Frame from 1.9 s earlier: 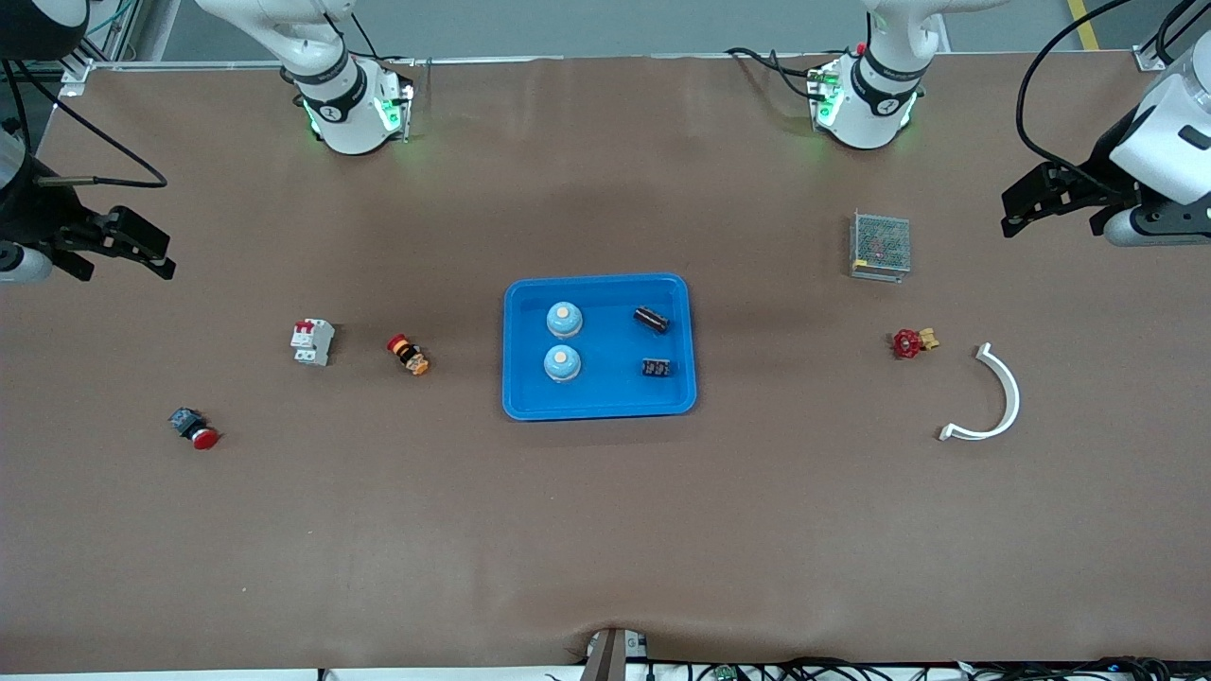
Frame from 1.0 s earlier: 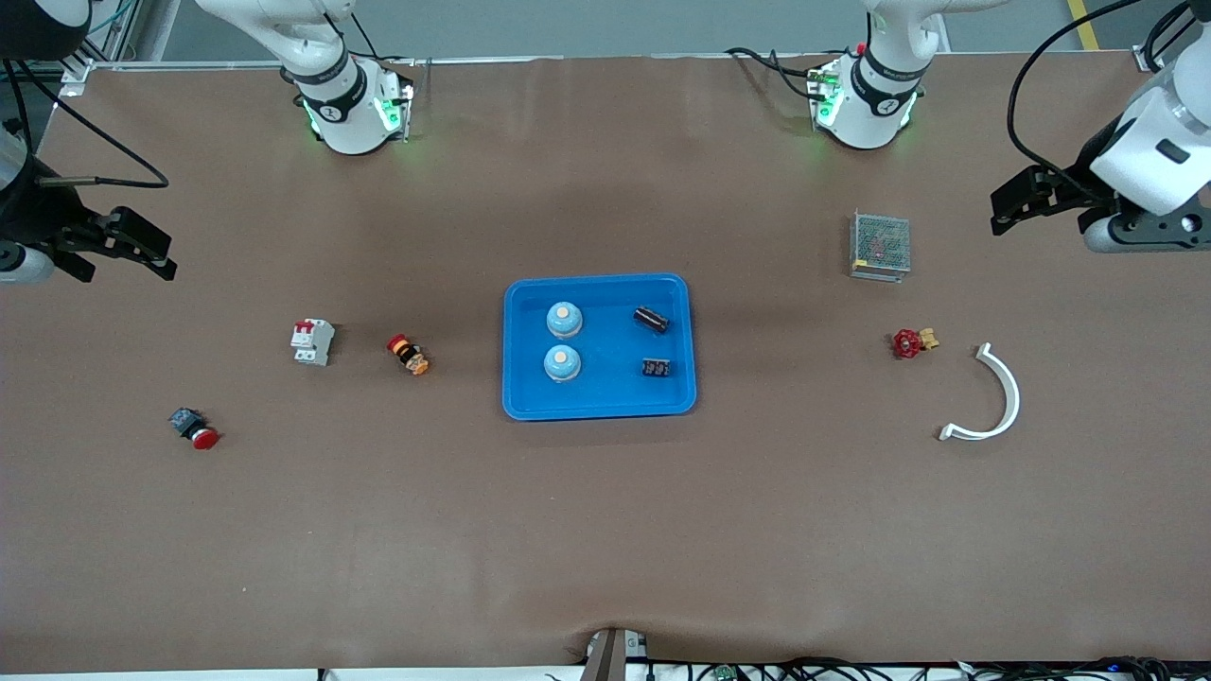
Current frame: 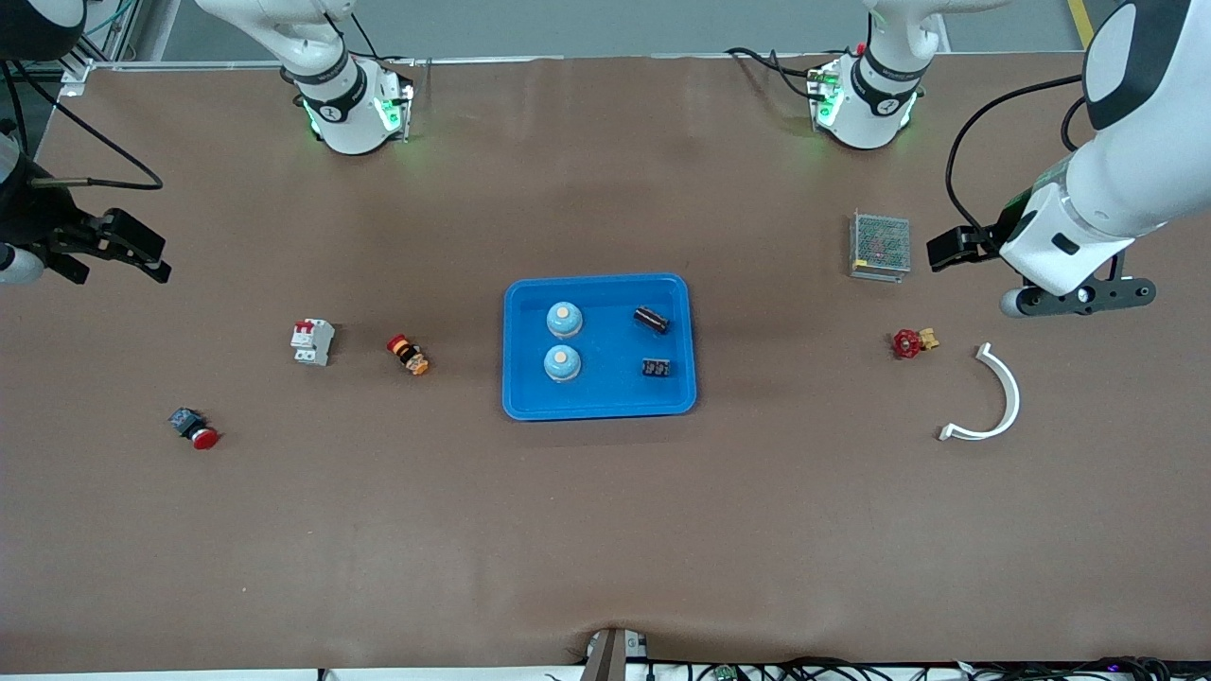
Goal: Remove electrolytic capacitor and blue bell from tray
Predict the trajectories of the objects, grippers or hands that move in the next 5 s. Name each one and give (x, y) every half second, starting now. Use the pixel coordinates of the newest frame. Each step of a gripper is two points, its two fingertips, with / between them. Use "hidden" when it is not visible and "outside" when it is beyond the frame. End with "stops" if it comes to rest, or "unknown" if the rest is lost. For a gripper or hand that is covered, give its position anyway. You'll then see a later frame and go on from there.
robot's left gripper: (936, 265)/(1008, 258) (927, 268)/(997, 257) (904, 268)/(974, 256) (880, 271)/(947, 257) (829, 285)/(890, 266) (732, 294)/(780, 264) (688, 309)/(725, 273) (656, 317)/(679, 284) (649, 325)/(665, 296) (643, 329)/(658, 303) (648, 329)/(658, 312)
robot's right gripper: (90, 278)/(165, 277) (91, 278)/(166, 277) (87, 274)/(162, 273) (88, 274)/(165, 273) (136, 291)/(206, 288) (170, 306)/(241, 299) (168, 314)/(240, 306) (256, 326)/(324, 315) (386, 343)/(449, 340) (458, 352)/(515, 359) (494, 367)/(547, 375)

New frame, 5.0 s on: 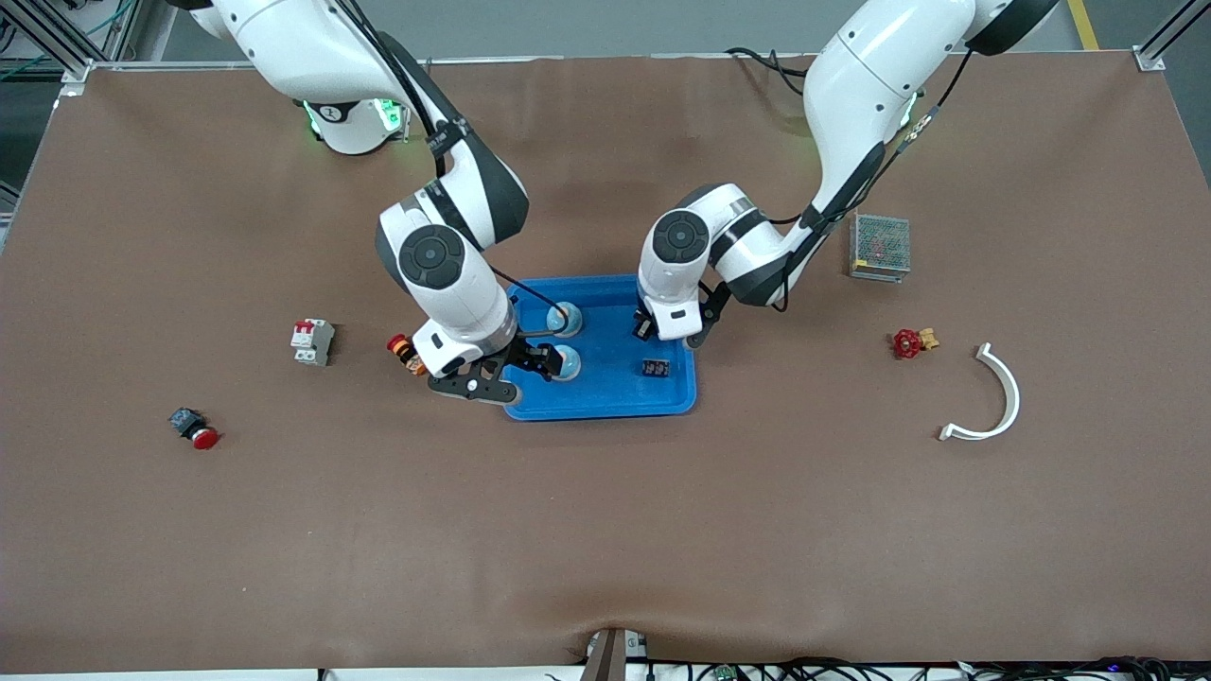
light blue bell: (562, 363) (562, 363) (562, 363) (562, 363) (562, 363) (562, 363) (562, 363) (510, 369) (443, 377) (376, 385) (317, 394)
dark brown cylindrical capacitor: (651, 318) hidden hidden hidden hidden hidden hidden hidden hidden (872, 318) hidden
robot's left gripper: (648, 329)/(658, 312) (649, 334)/(657, 322) (668, 337)/(677, 324) (729, 337)/(740, 325) (790, 337)/(801, 325) (845, 333)/(856, 320) (868, 328)/(878, 316) (866, 324)/(877, 312) (867, 333)/(886, 312) (856, 354)/(890, 314) (810, 363)/(842, 319)
robot's right gripper: (495, 368)/(547, 375) (515, 370)/(565, 376) (522, 367)/(571, 372) (530, 367)/(578, 371) (534, 367)/(581, 371) (542, 361)/(589, 363) (543, 364)/(583, 366) (547, 364)/(579, 366) (498, 363)/(535, 363) (363, 384)/(402, 372) (267, 401)/(303, 381)

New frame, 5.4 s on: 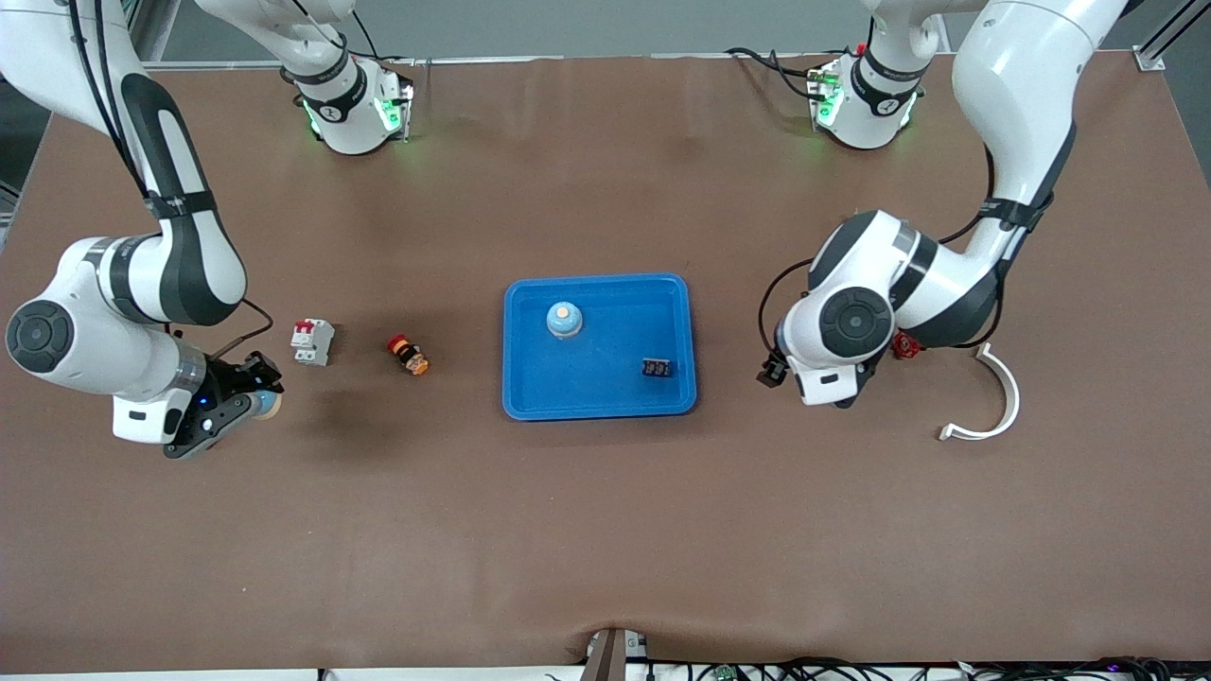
robot's left gripper: (768, 366)/(796, 319) (705, 376)/(726, 327) (655, 381)/(668, 334) (645, 379)/(654, 340) (651, 376)/(658, 346) (652, 372)/(655, 355) (663, 375)/(668, 357) (698, 368)/(705, 350) (758, 366)/(767, 348) (827, 358)/(839, 343) (877, 353)/(891, 339)
robot's right gripper: (244, 412)/(277, 389) (232, 421)/(262, 397) (238, 424)/(267, 400) (235, 424)/(263, 401) (238, 425)/(266, 402) (236, 427)/(268, 400) (225, 428)/(264, 394) (234, 405)/(282, 376) (310, 379)/(365, 363) (402, 354)/(459, 352) (468, 342)/(522, 344)

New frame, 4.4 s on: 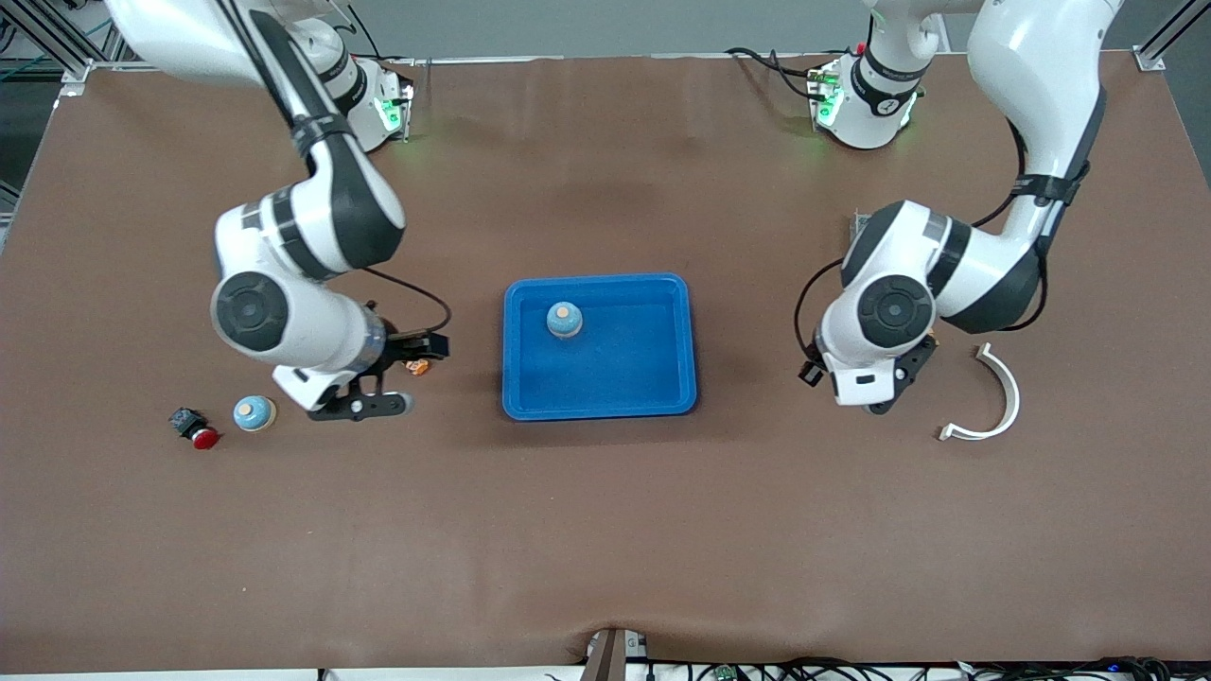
light blue bell: (564, 320) (564, 320) (564, 320) (564, 320) hidden hidden hidden hidden hidden (496, 337) (439, 349)
robot's left gripper: (814, 360)/(826, 344) (865, 353)/(879, 339) (917, 361)/(932, 349) (932, 377)/(947, 366) (924, 385)/(939, 374) (925, 405)/(957, 380) (912, 415)/(956, 385) (920, 407)/(972, 377) (945, 392)/(1006, 364) (950, 363)/(1019, 342) (1011, 315)/(1086, 301)
robot's right gripper: (380, 358)/(437, 353) (462, 343)/(517, 345) (487, 337)/(539, 341) (509, 326)/(559, 329) (537, 314)/(584, 317) (535, 319)/(581, 324) (537, 320)/(584, 324) (542, 321)/(582, 325) (546, 324)/(579, 327) (515, 331)/(550, 333) (419, 343)/(458, 338)

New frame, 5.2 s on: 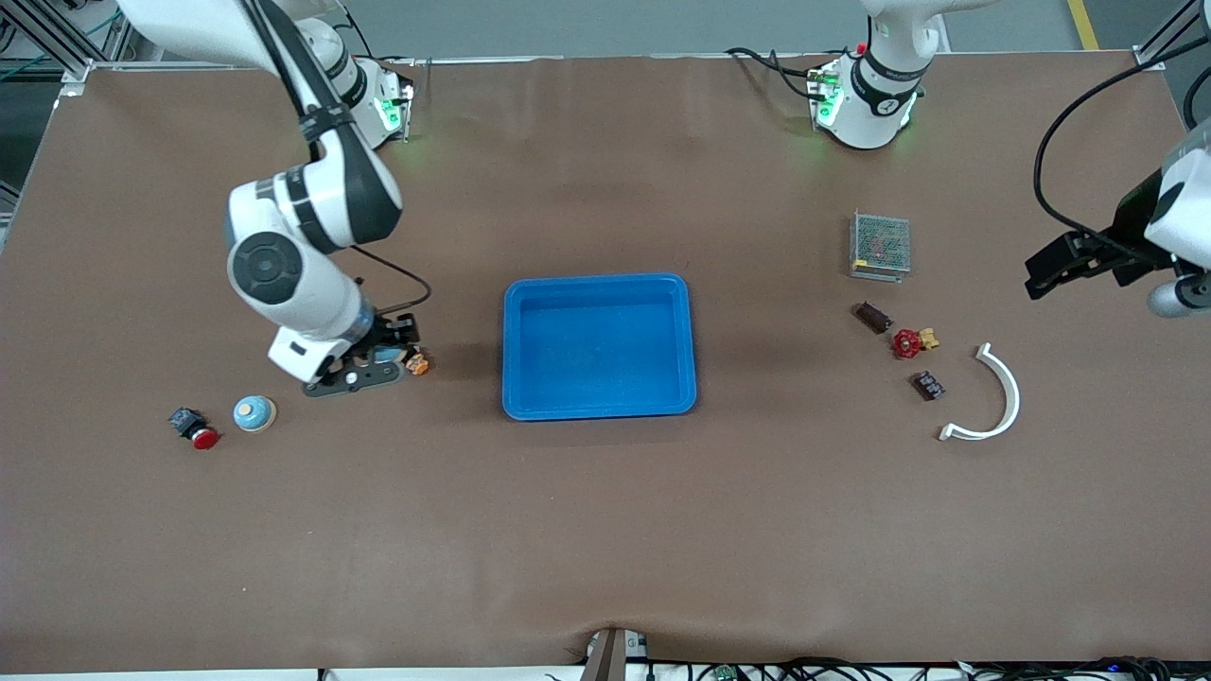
light blue bell: (388, 359) (353, 367) (337, 376) (347, 387) stops
robot's left gripper: (1033, 293)/(1113, 281) (1047, 250)/(1132, 240) (1037, 236)/(1121, 227) (1041, 235)/(1125, 225) (1033, 234)/(1116, 226) (1020, 234)/(1103, 229) (1019, 232)/(1103, 230) (1019, 231)/(1103, 230) (1015, 232)/(1099, 231) (1015, 233)/(1099, 232) (1001, 230)/(1085, 231)
robot's right gripper: (369, 353)/(408, 344) (325, 364)/(363, 352) (318, 374)/(355, 362) (331, 388)/(366, 376) (333, 395)/(366, 382) (331, 399)/(364, 386) (333, 400)/(366, 387) (323, 403)/(370, 385) (300, 379)/(350, 361) (265, 316)/(325, 302) (192, 243)/(261, 232)

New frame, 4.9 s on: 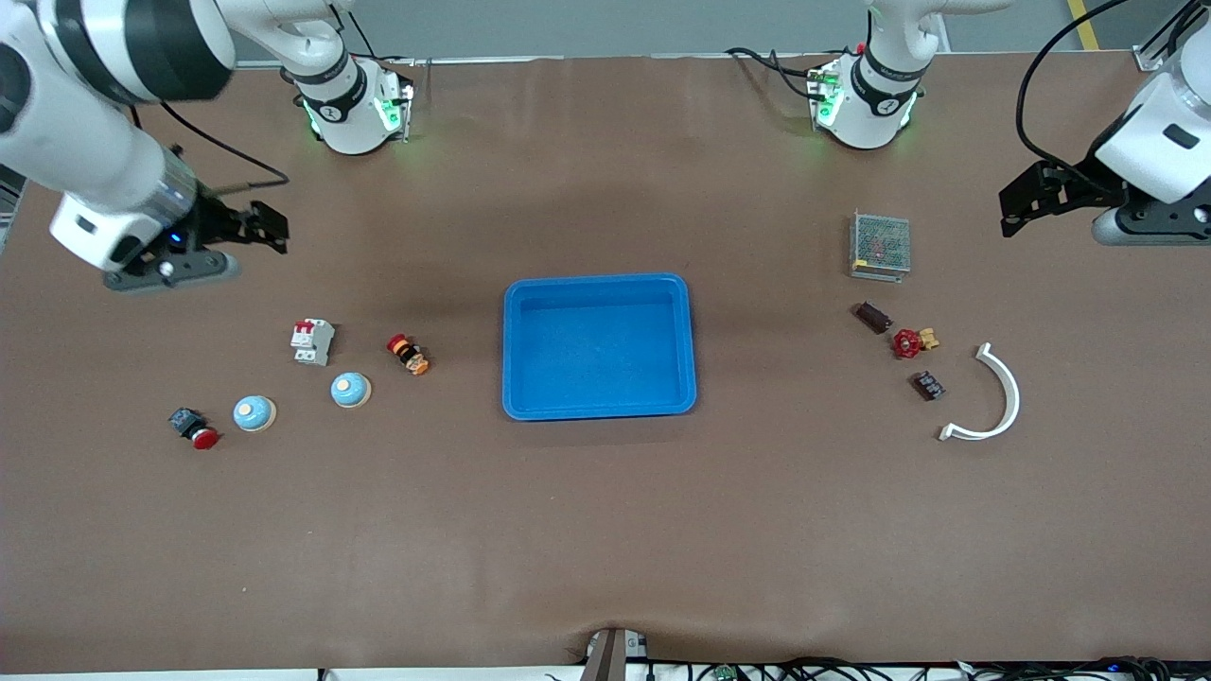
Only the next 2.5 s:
robot's right gripper: (215, 259)/(281, 247) (108, 202)/(183, 199) (61, 205)/(140, 204) (57, 227)/(137, 226) stops

